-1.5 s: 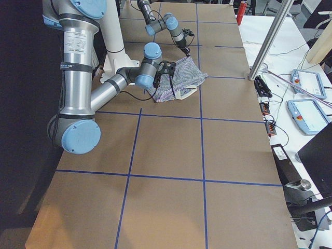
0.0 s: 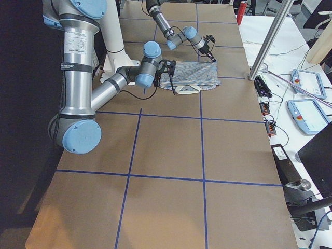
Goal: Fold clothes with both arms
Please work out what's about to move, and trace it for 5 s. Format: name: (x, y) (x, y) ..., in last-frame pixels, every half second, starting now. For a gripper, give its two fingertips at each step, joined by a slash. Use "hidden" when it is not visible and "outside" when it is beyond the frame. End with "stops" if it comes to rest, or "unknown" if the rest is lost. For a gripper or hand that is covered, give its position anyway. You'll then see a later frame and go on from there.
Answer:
robot's left gripper: (216, 60)/(216, 61) (216, 55)/(218, 60) (209, 51)/(212, 57) (199, 42)/(201, 47) (191, 37)/(193, 42) stops
robot's right gripper: (162, 71)/(159, 84) (164, 73)/(161, 86) (169, 79)/(167, 91) (174, 76)/(174, 85) (168, 75)/(169, 84) (165, 79)/(167, 86) (165, 82)/(167, 89) (164, 84)/(166, 91) (166, 87)/(169, 94) (167, 89)/(170, 97) (173, 77)/(176, 85)

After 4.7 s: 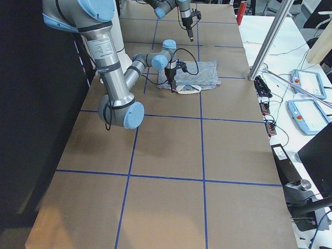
robot's right gripper: (169, 85)/(172, 93) (173, 77)/(177, 84) (170, 80)/(174, 87) (167, 83)/(171, 90) (166, 85)/(170, 92) (165, 84)/(169, 91) (164, 85)/(167, 91) (165, 86)/(168, 93) (164, 91)/(168, 98) (169, 84)/(172, 91) (178, 77)/(181, 84)

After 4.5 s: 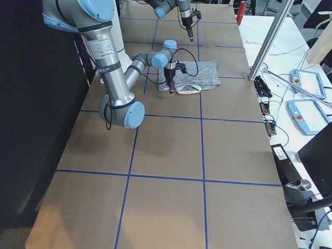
robot's right gripper: (169, 84)/(173, 91) (178, 77)/(181, 84) (179, 80)/(183, 86) (179, 83)/(182, 90) (185, 88)/(188, 94) (192, 91)/(197, 98) (197, 78)/(202, 84) (192, 80)/(198, 86) (192, 83)/(197, 88) (196, 87)/(201, 93) (206, 96)/(213, 102)

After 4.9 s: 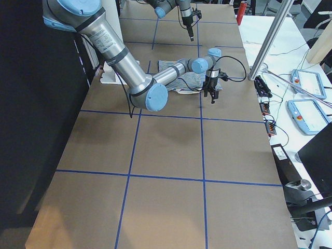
robot's left gripper: (191, 36)/(192, 41) (189, 37)/(191, 42) (176, 44)/(181, 48) (161, 56)/(167, 60) (158, 59)/(164, 64) (159, 60)/(164, 65) (161, 63)/(162, 63) (161, 61)/(161, 61) stops
robot's right gripper: (205, 97)/(212, 103) (206, 85)/(211, 92) (191, 76)/(193, 85) (183, 71)/(183, 80) (182, 72)/(182, 81) (182, 72)/(182, 82) (181, 73)/(181, 83) (181, 74)/(180, 83) (175, 72)/(170, 80) (166, 74)/(159, 81) (165, 80)/(158, 86)

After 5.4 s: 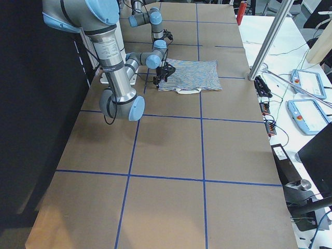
robot's left gripper: (161, 58)/(161, 58) (161, 58)/(161, 58) (161, 58)/(161, 58) (161, 58)/(161, 58) (161, 58)/(161, 58) (160, 57)/(160, 57) (153, 54)/(153, 54) (155, 50)/(156, 51) (168, 53)/(168, 53) (182, 51)/(183, 51) (204, 48)/(208, 50)
robot's right gripper: (165, 82)/(158, 88) (166, 82)/(158, 88) (165, 83)/(159, 88) (164, 83)/(161, 86) (163, 82)/(163, 83) (163, 80)/(163, 81) (157, 75)/(157, 75) (159, 73)/(159, 74) (170, 75)/(170, 76) (187, 76)/(186, 76) (209, 79)/(207, 83)

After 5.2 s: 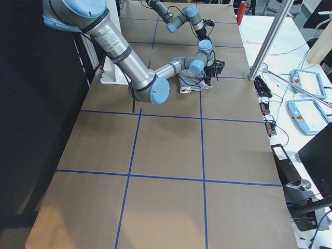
striped shirt with white collar: (194, 76) (194, 76) (194, 76) (195, 77) (199, 79) (202, 81) stops
robot's left gripper: (206, 47)/(210, 49) (203, 46)/(208, 49) (203, 44)/(208, 46) (203, 43)/(208, 46) (203, 43)/(208, 46) (203, 43)/(208, 46) (203, 43)/(208, 46) (208, 34)/(212, 37) (214, 9)/(215, 14) outside outside
robot's right gripper: (213, 78)/(209, 85) (210, 73)/(207, 82) (197, 72)/(198, 80) (197, 76)/(200, 83) (206, 84)/(210, 90) (216, 86)/(221, 92) (221, 82)/(226, 88) (226, 87)/(231, 96) (226, 105)/(232, 116) (211, 140)/(217, 157) (192, 155)/(197, 174)

